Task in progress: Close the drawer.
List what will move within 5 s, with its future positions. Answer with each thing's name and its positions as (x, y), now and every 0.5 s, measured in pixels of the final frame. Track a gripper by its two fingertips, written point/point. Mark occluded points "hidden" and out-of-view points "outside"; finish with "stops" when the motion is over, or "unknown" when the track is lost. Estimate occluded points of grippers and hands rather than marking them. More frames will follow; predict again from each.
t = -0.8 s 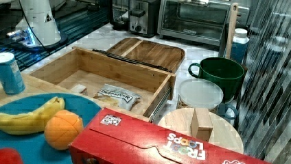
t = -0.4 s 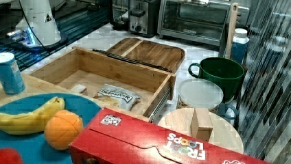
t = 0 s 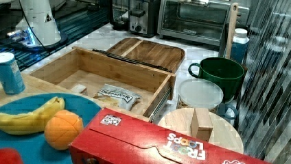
wooden drawer with black handle: (110, 80) (110, 80) (110, 80) (110, 80) (110, 80) (110, 80) (109, 81) (107, 83) (102, 87) (98, 91) (93, 95)
black robot gripper: outside outside outside outside (143, 42)/(145, 41) (138, 49)/(139, 48) (130, 58)/(132, 57) (126, 64)/(128, 63) (119, 71)/(121, 70) (107, 83)/(109, 81) (95, 95)/(98, 93)

